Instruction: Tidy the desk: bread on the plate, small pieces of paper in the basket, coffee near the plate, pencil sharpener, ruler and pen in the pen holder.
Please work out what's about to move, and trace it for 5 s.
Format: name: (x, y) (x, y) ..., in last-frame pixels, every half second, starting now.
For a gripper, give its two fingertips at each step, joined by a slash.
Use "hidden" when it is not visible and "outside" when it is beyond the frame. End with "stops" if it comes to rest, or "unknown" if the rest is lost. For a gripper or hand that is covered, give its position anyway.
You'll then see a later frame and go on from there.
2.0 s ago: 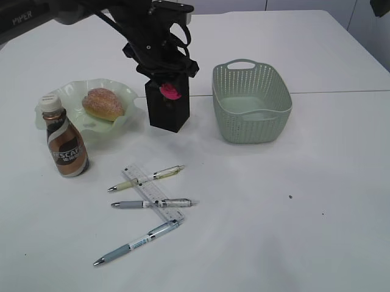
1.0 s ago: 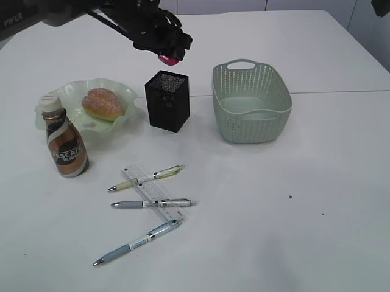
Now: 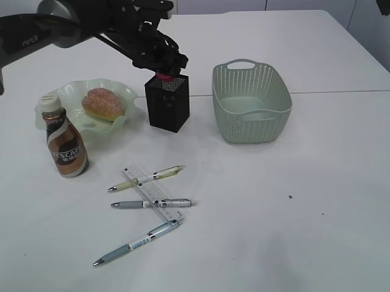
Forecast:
robot's left gripper: (161, 68)/(175, 72) (162, 73)/(177, 76) (158, 73)/(174, 77) (154, 78)/(173, 82) (155, 61)/(175, 64) (134, 21)/(157, 24) outside outside outside outside outside
robot's right gripper: (386, 7)/outside (387, 6)/outside (387, 6)/outside (387, 6)/outside (387, 6)/outside (385, 7)/outside (348, 13)/(388, 10) (265, 56)/(302, 51) (216, 114)/(251, 107) (185, 158)/(218, 151) (129, 154)/(162, 149)

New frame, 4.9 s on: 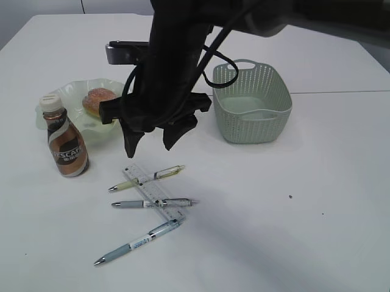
clear plastic ruler: (153, 194) (153, 194) (153, 194) (153, 194) (153, 194) (153, 194) (153, 194) (154, 195) (155, 188) (149, 161) (138, 125)
robot's right gripper: (132, 151)/(165, 145) (127, 171)/(157, 165) (131, 178)/(160, 172) (132, 183)/(160, 176) (131, 186)/(158, 180) (133, 185)/(160, 178) (135, 190)/(162, 182) (137, 193)/(163, 185) (149, 189)/(161, 184) (145, 179)/(157, 175) (138, 144)/(151, 139)

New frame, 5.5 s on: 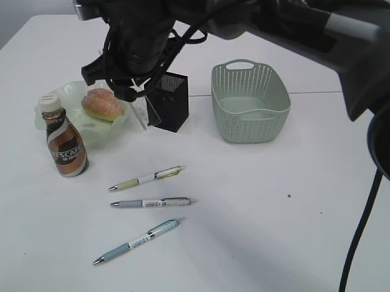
clear plastic ruler: (128, 90) (118, 33) (138, 5) (160, 0) (163, 26) (165, 32) (166, 38) (167, 44) (167, 50) (168, 55) (170, 55)
robot's right gripper: (122, 86)/(135, 81) (102, 24)/(115, 18) outside outside (158, 20)/(169, 16) (162, 32)/(173, 29) (160, 35)/(171, 32) (163, 43)/(173, 40) (163, 53)/(173, 50) (163, 53)/(174, 50) (167, 53)/(178, 49)

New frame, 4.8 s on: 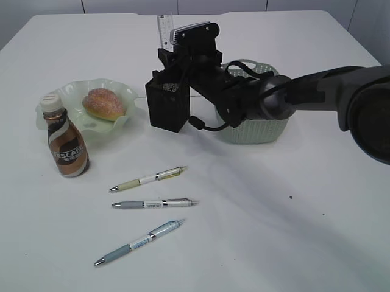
clear plastic ruler: (169, 55) (171, 57) (172, 60) (172, 74) (172, 86) stops
robot's left gripper: outside outside outside outside outside outside outside outside outside outside outside/(13, 203)
robot's right gripper: (165, 53)/(177, 49) (167, 55)/(179, 52) (169, 59)/(181, 56) (169, 59)/(181, 56) (170, 60)/(187, 55) (171, 46)/(188, 42) (186, 47)/(204, 43) (223, 104)/(243, 99) (213, 120)/(234, 118) (225, 118)/(247, 115) (270, 146)/(293, 139)

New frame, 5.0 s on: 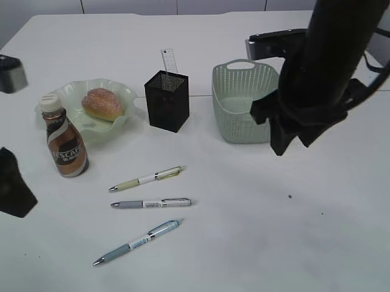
light blue pen: (139, 242) (139, 242) (139, 242) (139, 242) (140, 243) (141, 244) (144, 246) (142, 225) (141, 129) (152, 55) (162, 40)
robot's left gripper: (4, 195)/(21, 205) (72, 210)/(85, 224) (128, 208)/(140, 222) (135, 228)/(146, 242) (139, 237)/(149, 250) (143, 244)/(145, 247) (148, 244)/(151, 247) (144, 231)/(147, 233) (144, 135)/(148, 137) (151, 47)/(154, 48) (164, 35)/(167, 36)
robot's right gripper: (275, 149)/(298, 142) (345, 181)/(373, 170) (389, 160)/outside outside outside outside stops

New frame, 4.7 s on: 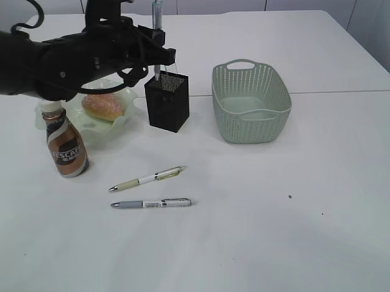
light blue pen: (157, 36) (165, 42) (163, 51) (162, 63) (171, 96) stops
robot's left gripper: (158, 39)/(161, 40) (166, 39)/(169, 39) (162, 59)/(165, 59) (160, 58)/(166, 58) (156, 66)/(172, 66) (148, 51)/(165, 54) (133, 104)/(145, 112) (133, 150)/(140, 163) (154, 161)/(160, 174) (160, 186)/(164, 199) (154, 195)/(157, 209)

